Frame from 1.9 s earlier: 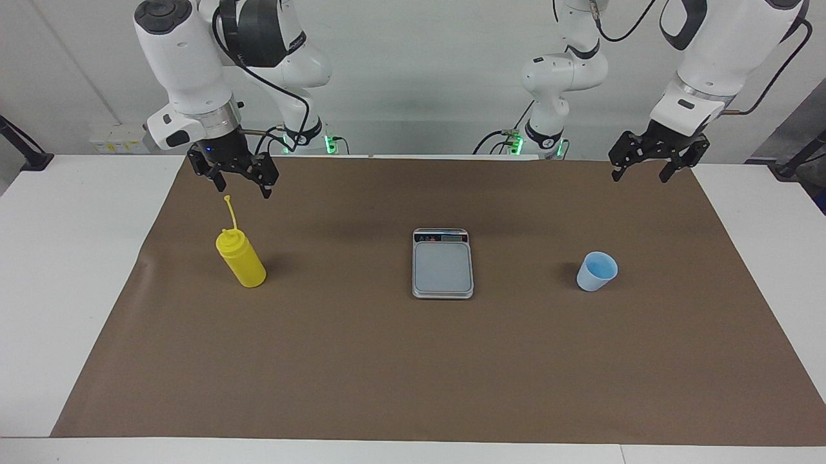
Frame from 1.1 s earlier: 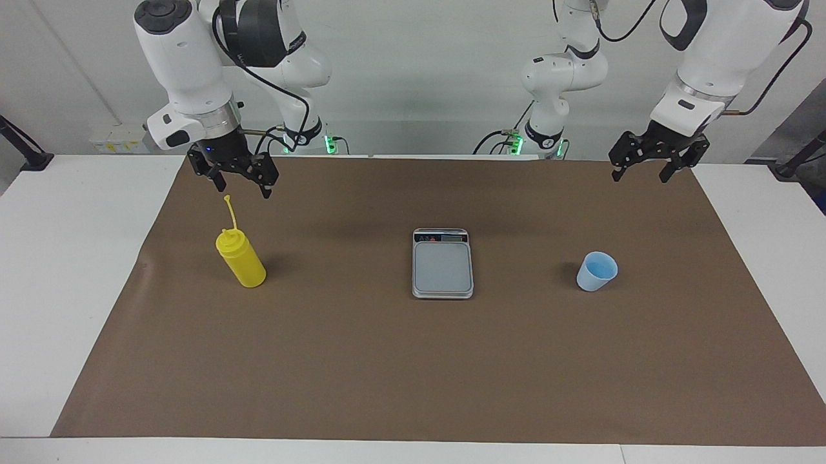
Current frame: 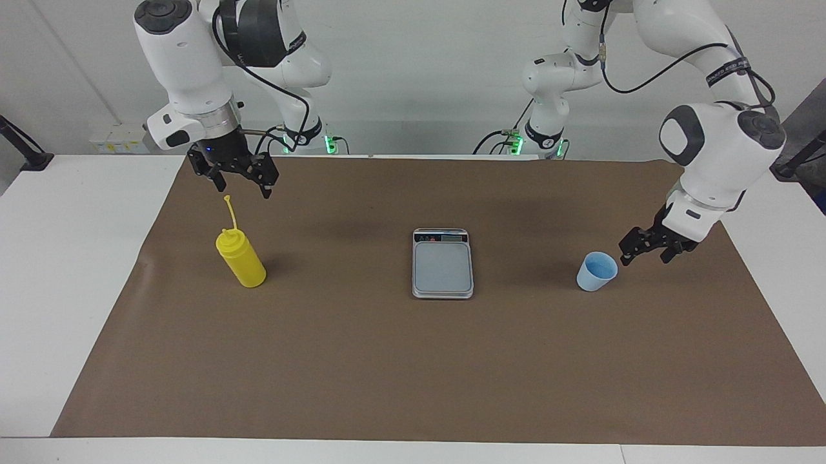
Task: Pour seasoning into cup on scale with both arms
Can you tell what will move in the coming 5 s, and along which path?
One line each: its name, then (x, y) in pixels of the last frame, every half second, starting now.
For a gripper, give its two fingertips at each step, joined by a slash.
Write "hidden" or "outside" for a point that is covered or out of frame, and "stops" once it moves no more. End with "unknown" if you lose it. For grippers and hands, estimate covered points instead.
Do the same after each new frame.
blue cup: (596, 271) (596, 271) (596, 271) (596, 271) (608, 271) (557, 262) (486, 256) (452, 259) stops
robot's left gripper: (628, 263)/(665, 259) (604, 269)/(636, 263) (598, 269)/(629, 263) (604, 272)/(612, 270) (622, 271)/(623, 271) (576, 263)/(577, 263) (497, 256)/(498, 256) (456, 259)/(457, 259) (456, 262)/(457, 262) (457, 262)/(459, 262) (459, 268)/(485, 263)

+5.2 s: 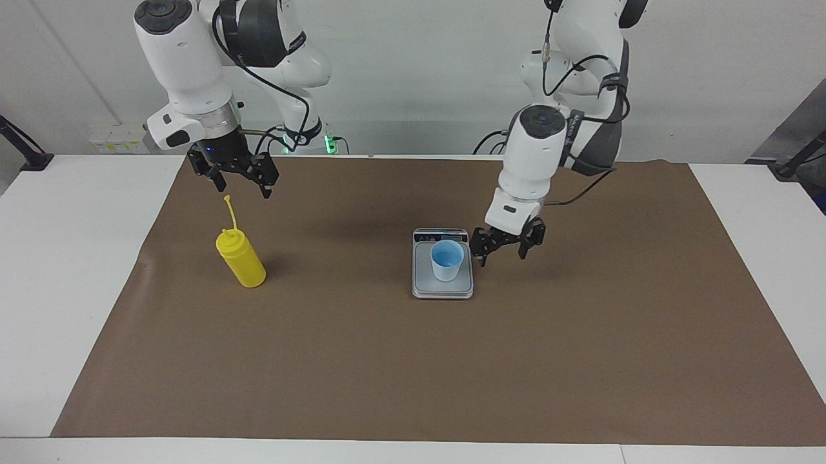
yellow squeeze bottle: (241, 258) (241, 258) (241, 258) (241, 258) (241, 258) (241, 258) (241, 258) (241, 258) (241, 258) (247, 260) (285, 268)
robot's left gripper: (481, 266)/(517, 259) (555, 243)/(596, 237) (608, 204)/(652, 203) (613, 186)/(658, 185) (610, 184)/(654, 185) stops
robot's right gripper: (224, 189)/(266, 195) (216, 187)/(257, 195) (177, 193)/(215, 205) (146, 238)/(175, 256) (173, 264)/(187, 290) (197, 264)/(202, 294) (221, 258)/(225, 289) (233, 246)/(235, 277) (240, 244)/(240, 272) (244, 254)/(241, 276) (288, 261)/(283, 281)

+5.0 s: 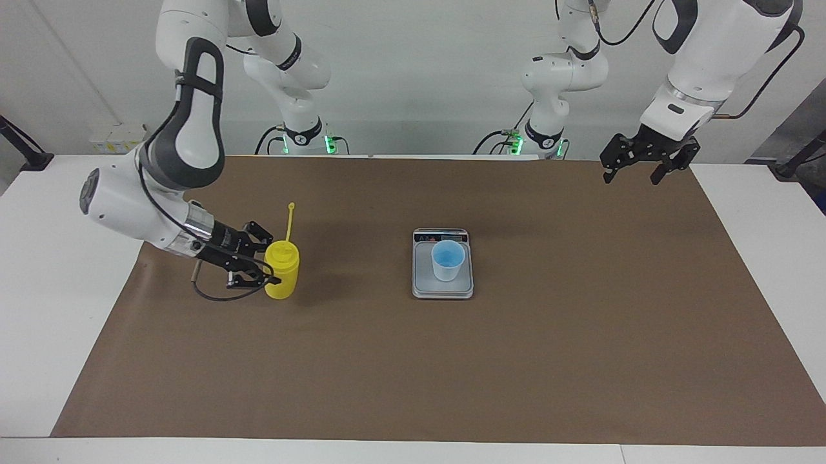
yellow squeeze bottle: (281, 268) (340, 264) (367, 266) (385, 271) (385, 274) (389, 275) (391, 276) (391, 276) (390, 276) (372, 272) (334, 265)
robot's right gripper: (284, 261)/(280, 281) (339, 257)/(337, 277) (369, 254)/(373, 272) (387, 260)/(396, 276) (382, 265)/(393, 280) (390, 265)/(403, 279) (391, 267)/(403, 281) (393, 269)/(404, 283) (392, 269)/(404, 284) (384, 265)/(394, 280) (333, 253)/(332, 271)

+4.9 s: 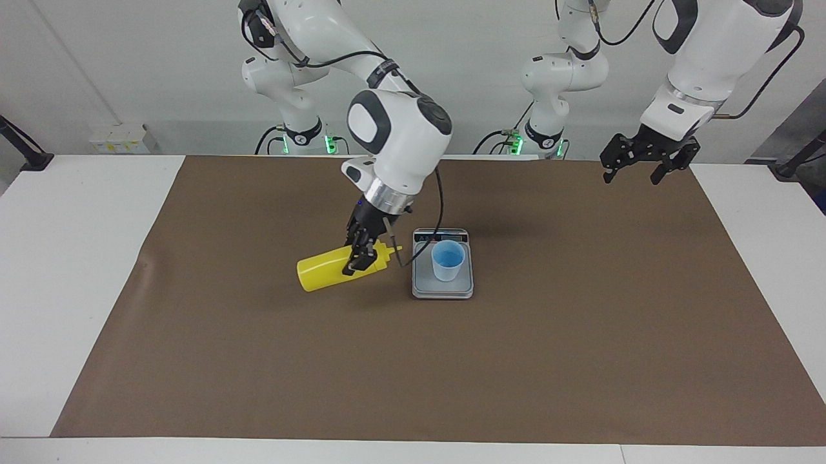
yellow squeeze bottle: (343, 266) (302, 263) (270, 263) (253, 254) (256, 248) (260, 249) stops
robot's right gripper: (345, 255)/(347, 273) (302, 254)/(297, 274) (271, 255)/(266, 275) (252, 246)/(248, 265) (255, 241)/(251, 258) (262, 237)/(259, 256) (251, 228)/(245, 256) (217, 223)/(221, 247) (236, 209)/(264, 227) (233, 207)/(272, 213) (221, 189)/(262, 194)

